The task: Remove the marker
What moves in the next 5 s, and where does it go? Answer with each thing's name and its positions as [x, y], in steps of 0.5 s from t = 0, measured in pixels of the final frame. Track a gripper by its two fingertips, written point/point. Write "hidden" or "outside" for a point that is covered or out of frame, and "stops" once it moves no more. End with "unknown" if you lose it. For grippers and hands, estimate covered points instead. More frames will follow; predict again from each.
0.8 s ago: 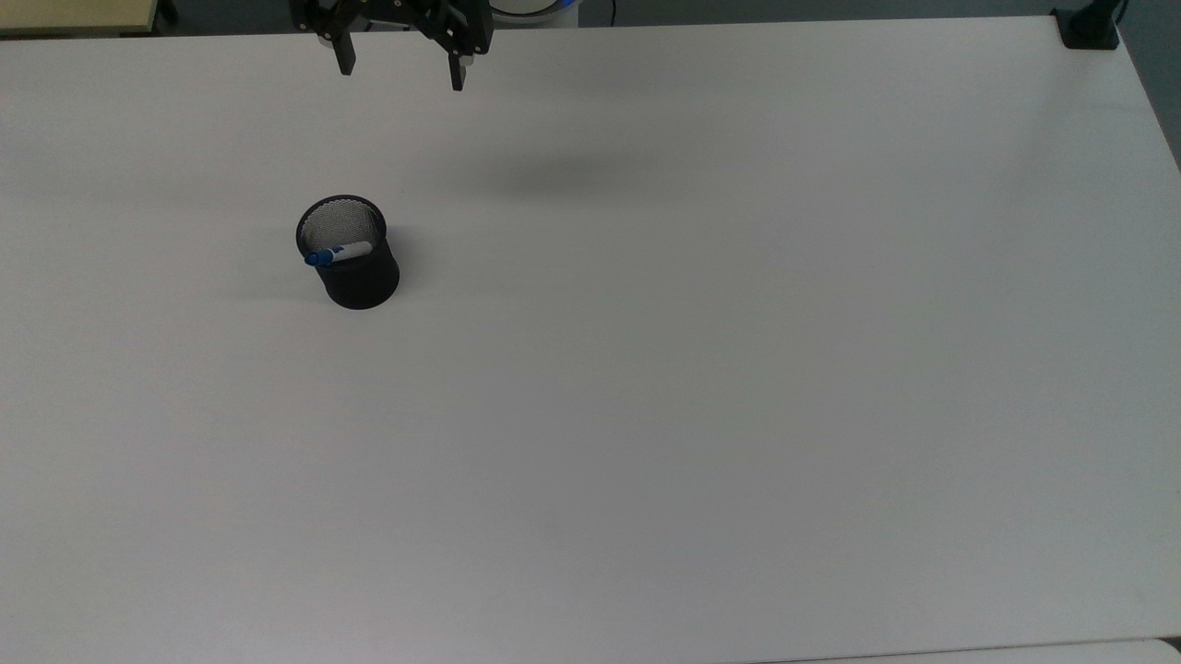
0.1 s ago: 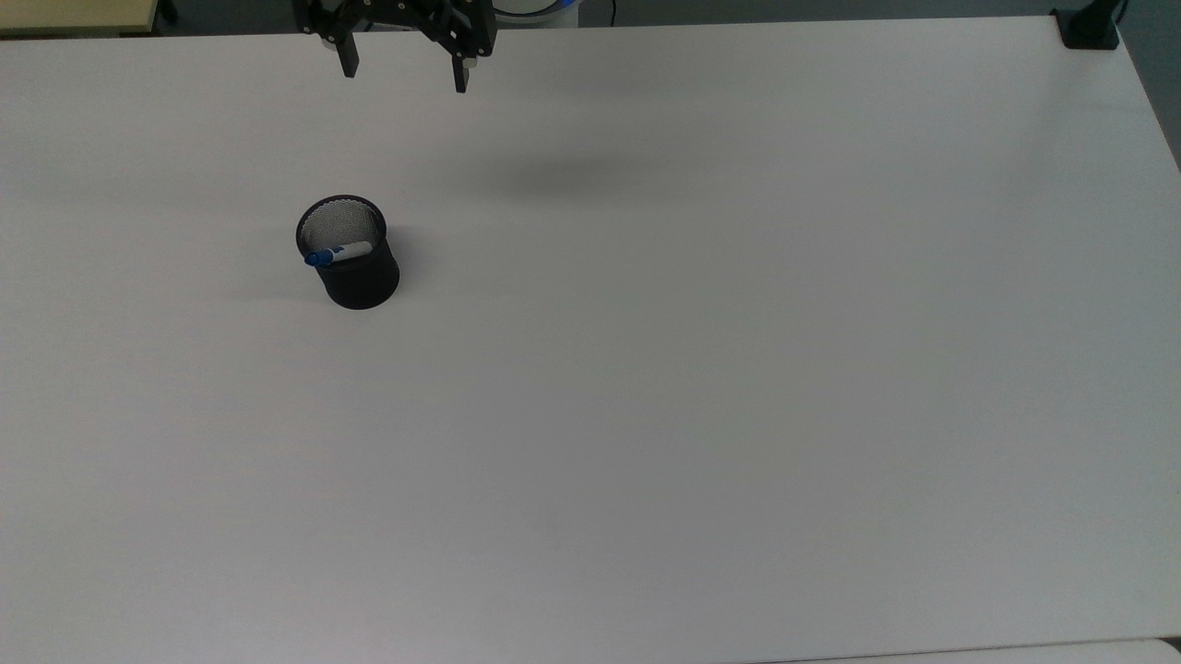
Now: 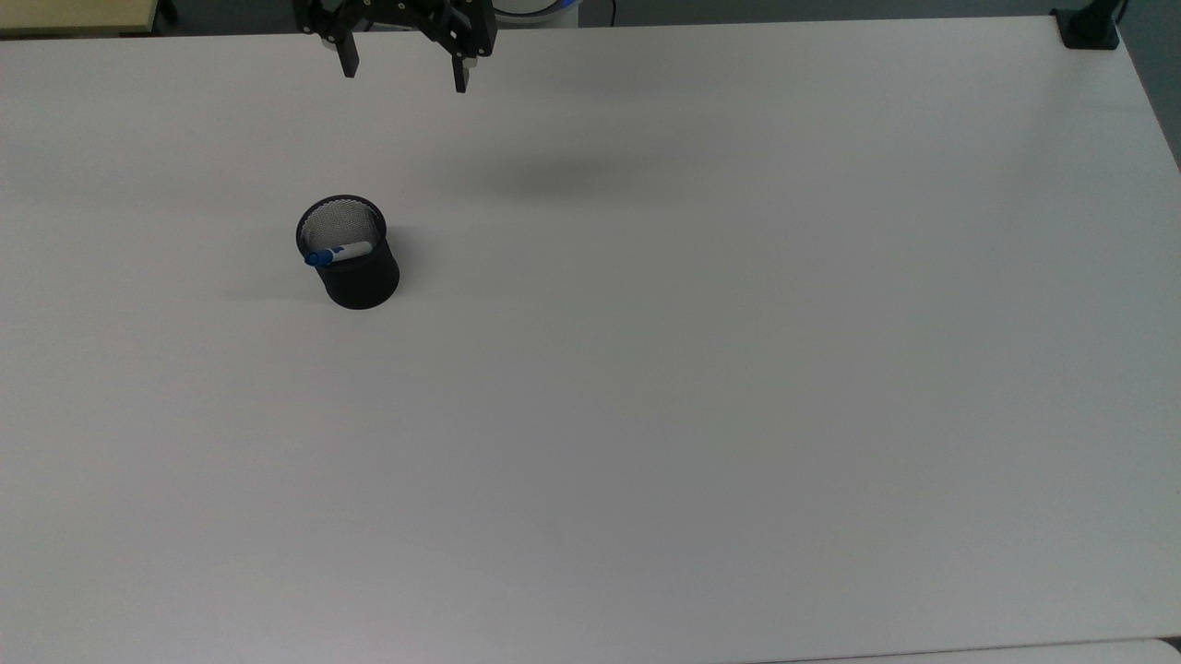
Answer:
white marker with blue cap: [341, 253] [341, 253] [341, 253] [341, 253] [341, 253] [340, 250] [339, 206] [427, 127] [531, 185] [585, 251] [608, 270]
gripper: [358, 75]/[458, 87] [335, 78]/[438, 80] [253, 93]/[352, 93] [232, 200]/[320, 221] [269, 249]/[335, 268] [316, 274]/[331, 278] [297, 217]/[313, 223] [401, 126]/[420, 129] [531, 242]/[547, 242] [576, 308]/[590, 308] [568, 326]/[612, 329]

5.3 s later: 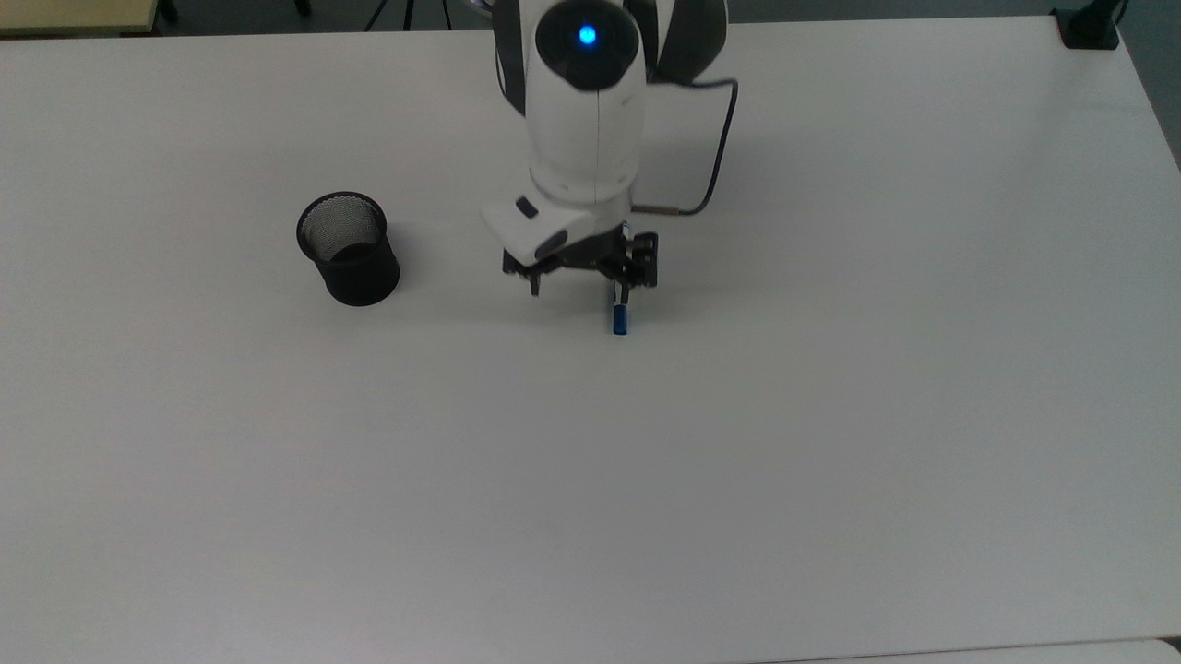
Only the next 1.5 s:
gripper: [543, 297]/[622, 304] [447, 115]/[542, 136] [350, 7]/[447, 25] [339, 30]/[441, 40]

